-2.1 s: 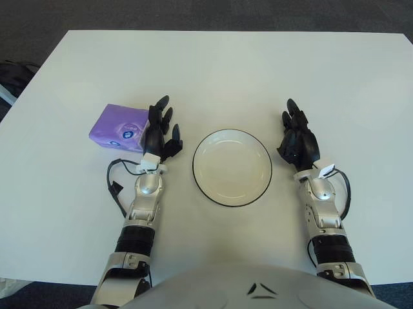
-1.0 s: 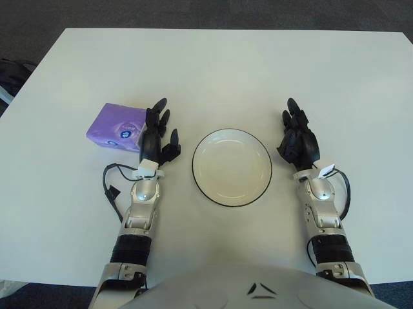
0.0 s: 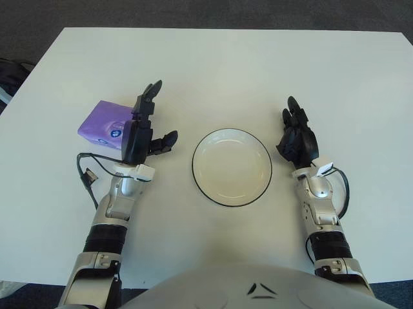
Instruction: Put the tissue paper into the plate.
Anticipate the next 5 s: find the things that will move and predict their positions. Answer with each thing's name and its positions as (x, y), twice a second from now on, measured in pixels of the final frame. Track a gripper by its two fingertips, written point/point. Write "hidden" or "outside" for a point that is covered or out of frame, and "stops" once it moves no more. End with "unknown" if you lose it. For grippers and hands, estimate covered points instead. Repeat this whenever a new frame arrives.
left gripper: (176, 133)/(160, 82) (174, 135)/(158, 74) (157, 135)/(141, 56) (126, 127)/(112, 45) (97, 116)/(95, 33) (91, 108)/(98, 28) (98, 113)/(121, 44) (102, 120)/(139, 61) (97, 123)/(140, 70) (90, 131)/(135, 84) (88, 135)/(133, 90)
right gripper: (288, 128)/(291, 97) (288, 127)/(290, 96) (286, 125)/(287, 95) (284, 123)/(285, 93) (282, 122)/(283, 92) (280, 120)/(281, 91) (279, 119)/(279, 89) stops

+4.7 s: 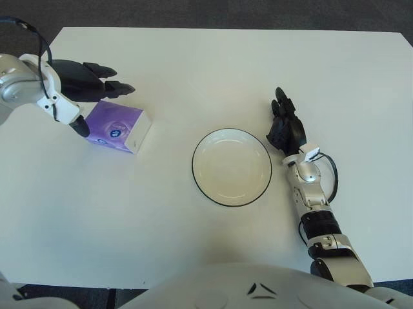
purple tissue pack: (115, 127) (115, 127) (115, 127) (115, 127) (115, 127) (116, 127) (116, 125) (115, 124) (115, 123) (117, 119) (120, 114)
left gripper: (87, 135)/(134, 89) (88, 135)/(133, 90) (88, 138)/(132, 94) (93, 140)/(135, 99) (101, 142)/(139, 102) (107, 144)/(143, 104) (109, 143)/(143, 104) (109, 142)/(141, 103) (111, 140)/(140, 102) (115, 136)/(139, 99) (119, 129)/(139, 96)

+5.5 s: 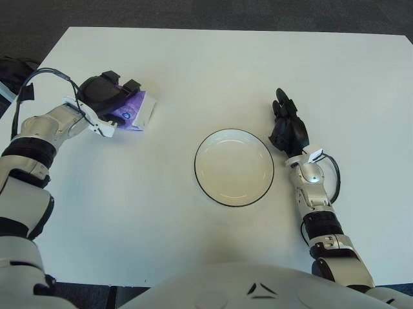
purple tissue pack: (123, 108) (122, 108) (136, 86) (163, 62) (180, 62) (198, 82) (215, 103) (221, 120) (225, 126) (230, 135) (233, 145)
left gripper: (123, 122)/(139, 92) (122, 122)/(137, 91) (134, 103)/(150, 68) (158, 84)/(175, 37) (171, 84)/(193, 36) (186, 100)/(214, 59) (199, 118)/(234, 83) (201, 131)/(243, 102) (205, 135)/(248, 107) (209, 146)/(250, 118) (212, 155)/(254, 127)

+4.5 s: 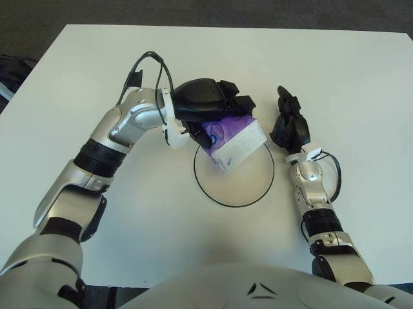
purple tissue pack: (230, 135) (233, 145) (237, 156) (237, 157) (233, 158) (234, 160) stops
left gripper: (209, 146)/(250, 118) (212, 155)/(254, 127) (214, 164)/(257, 136) (214, 167)/(257, 138) (210, 169)/(259, 138) (209, 166)/(258, 132) (208, 162)/(257, 125) (207, 154)/(253, 111) (203, 119)/(230, 68) (189, 87)/(195, 38) (176, 84)/(176, 43)

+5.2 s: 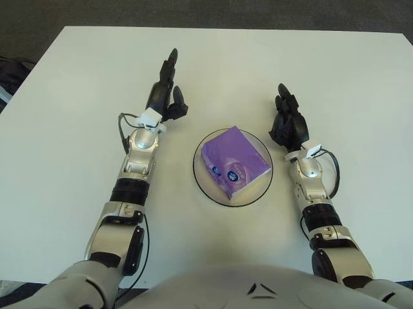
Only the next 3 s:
left gripper: (177, 87)/(176, 50) (176, 97)/(173, 68) (176, 102)/(173, 75) (173, 106)/(167, 80) (171, 110)/(163, 85) (170, 116)/(163, 88) (170, 120)/(164, 90)

